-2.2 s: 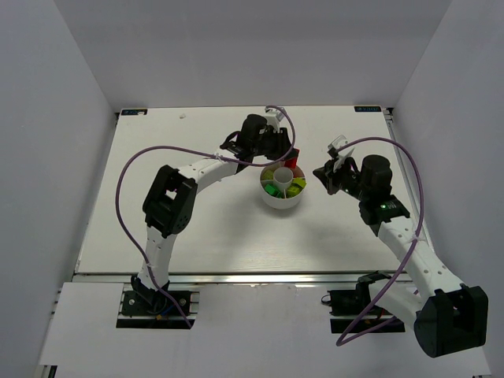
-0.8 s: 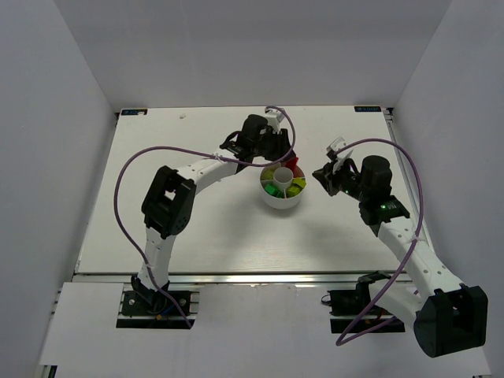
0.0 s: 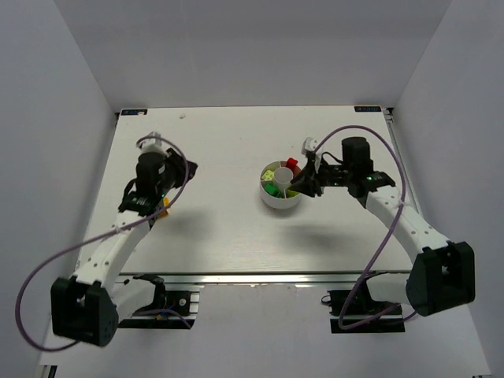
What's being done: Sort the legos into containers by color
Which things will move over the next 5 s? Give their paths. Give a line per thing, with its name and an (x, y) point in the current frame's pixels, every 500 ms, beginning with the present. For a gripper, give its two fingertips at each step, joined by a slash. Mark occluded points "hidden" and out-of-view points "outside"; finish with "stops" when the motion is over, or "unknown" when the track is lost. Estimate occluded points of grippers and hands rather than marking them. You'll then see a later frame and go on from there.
light green lego brick: hidden hidden hidden hidden hidden hidden (216, 185) (232, 196) (237, 199) (235, 194) (235, 194)
long orange lego brick: (160, 212) (160, 212) (160, 213) (159, 214) (161, 213) (182, 200) (218, 190) (234, 202) (238, 205) (236, 201) (236, 201)
robot's left gripper: (191, 167)/(197, 164) (152, 214)/(165, 194) (145, 225)/(166, 210) (146, 223)/(169, 213) (150, 219)/(168, 211) (176, 200)/(191, 192) (223, 198)/(234, 200) (233, 206)/(245, 213) (230, 200)/(244, 208) stops
robot's right gripper: (288, 187)/(290, 182) (264, 208)/(266, 188) (262, 205)/(267, 184) (262, 203)/(267, 183) (262, 203)/(267, 182) (256, 196)/(264, 180) (244, 181)/(248, 180) (237, 184)/(245, 183) (235, 195)/(246, 193) (231, 199)/(242, 197) (231, 197)/(238, 196)

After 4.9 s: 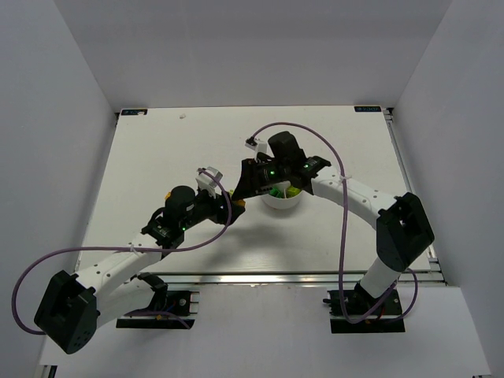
light green lego brick: (235, 194) (232, 191) (238, 171) (256, 157) (266, 160) (267, 167) (266, 172) (267, 174) (268, 175) (268, 175) hidden
long orange lego brick: (236, 201) (235, 198) (234, 202) (232, 201) (229, 195) (224, 192) (223, 192) (223, 192) (224, 191) (230, 197) (235, 201)
robot's left gripper: (230, 200)/(244, 208) (229, 198)/(243, 206) (229, 202)/(243, 210) (228, 205)/(242, 211) (222, 191)/(237, 198) (217, 191)/(233, 198) (216, 191)/(232, 197) (216, 192)/(232, 198) (224, 191)/(238, 200) (230, 198)/(242, 208) (233, 196)/(245, 209)
robot's right gripper: (232, 198)/(239, 197) (231, 195)/(237, 194) (234, 175)/(240, 174) (256, 152)/(262, 145) (272, 170)/(275, 161) (271, 172)/(274, 164) (270, 176)/(272, 167) (269, 179)/(274, 164) (260, 162)/(270, 143) (247, 183)/(252, 179) (239, 188)/(240, 192)

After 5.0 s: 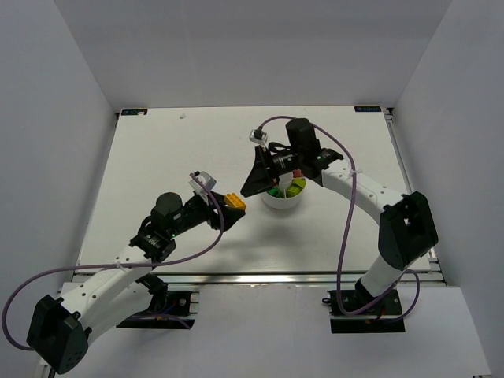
long orange lego brick: (235, 202) (236, 185) (238, 183) (238, 181) (243, 181) (264, 164) (287, 165) (282, 164) (280, 169) (281, 178) (281, 179)
robot's left gripper: (232, 199)/(245, 211) (234, 179)/(247, 194) (236, 178)/(249, 193) (235, 176)/(248, 192) (222, 170)/(241, 188) (192, 175)/(207, 171) (182, 191)/(193, 180) (181, 196)/(193, 183) (176, 199)/(190, 183) (173, 206)/(181, 195) (162, 217)/(179, 200)
robot's right gripper: (241, 191)/(243, 194) (237, 186)/(239, 192) (235, 181)/(236, 187) (234, 179)/(234, 183) (240, 178)/(241, 179) (269, 160)/(273, 156) (283, 162)/(288, 157) (279, 163)/(283, 159) (275, 168)/(283, 161) (275, 166)/(290, 149) (278, 175)/(284, 159)

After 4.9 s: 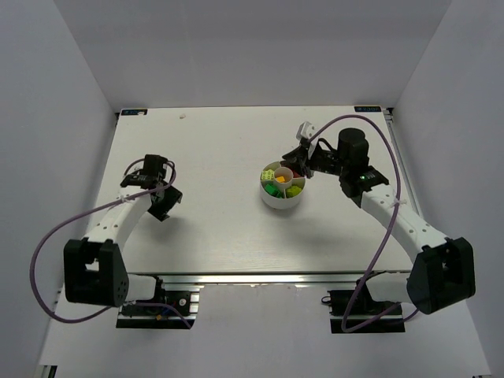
small orange lego brick: hidden (172, 198) (172, 198) (213, 169) (260, 163) (283, 165) (285, 170) (284, 176) stops
robot's left gripper: (167, 215)/(177, 202) (161, 210)/(178, 195) (166, 204)/(176, 195) (200, 170)/(206, 165) (270, 173)/(277, 172) (281, 168)/(288, 168) (279, 166)/(289, 166) (275, 166)/(275, 166) (223, 163)/(244, 156) (217, 159)/(238, 152) (214, 160)/(235, 153)
robot's right gripper: (279, 162)/(281, 157) (279, 179)/(284, 162) (279, 183)/(285, 166) (285, 171)/(285, 171) (297, 160)/(297, 160) (301, 159)/(301, 159) (302, 160)/(303, 159) (297, 169)/(311, 154) (321, 165)/(344, 157) (332, 165)/(357, 160) (332, 168)/(357, 163)

